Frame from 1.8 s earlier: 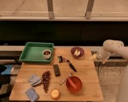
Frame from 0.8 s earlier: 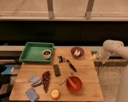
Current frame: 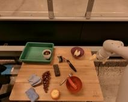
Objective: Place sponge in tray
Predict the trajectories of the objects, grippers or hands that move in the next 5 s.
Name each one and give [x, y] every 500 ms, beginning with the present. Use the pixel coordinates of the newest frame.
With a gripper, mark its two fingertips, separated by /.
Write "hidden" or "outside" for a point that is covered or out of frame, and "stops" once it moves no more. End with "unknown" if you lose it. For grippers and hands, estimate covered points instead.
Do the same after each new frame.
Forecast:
robot's right gripper: [91, 60]/[103, 62] [91, 60]/[103, 62] [89, 60]/[102, 61] [78, 58]/[90, 58] [64, 63]/[75, 59] [62, 64]/[74, 59] [61, 64]/[72, 59] [48, 66]/[59, 58] [36, 76]/[45, 63] [35, 76]/[44, 64] [31, 80]/[40, 67]

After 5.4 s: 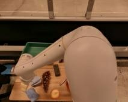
blue sponge: [32, 95] [32, 95] [32, 95] [32, 95] [32, 95] [32, 95] [32, 95] [32, 96] [32, 96] [37, 86] [43, 76]
robot's right gripper: [26, 88]/[35, 74] [27, 94]/[36, 80] [27, 94]/[36, 80] [28, 96]/[37, 82] [29, 100]/[39, 86] [27, 101]/[37, 88] [28, 100]/[35, 91] [32, 96]/[33, 95] [33, 95]/[34, 94] [37, 87]/[37, 86] [45, 76]/[46, 75]

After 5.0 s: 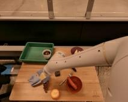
blue sponge: [43, 76] [49, 64] [48, 59] [48, 57] [47, 56] [42, 51] [37, 47] [32, 45] [31, 45] [32, 45] [35, 48]
robot's right gripper: [45, 76]/[46, 75] [51, 64]/[52, 64] [50, 57]/[51, 57] [50, 57]/[50, 57] [50, 56]/[51, 55] [44, 51]/[45, 51] [40, 47]/[40, 46] [35, 45]/[36, 44] [34, 45]/[35, 44] [32, 48]/[36, 41] [32, 49]/[37, 41]

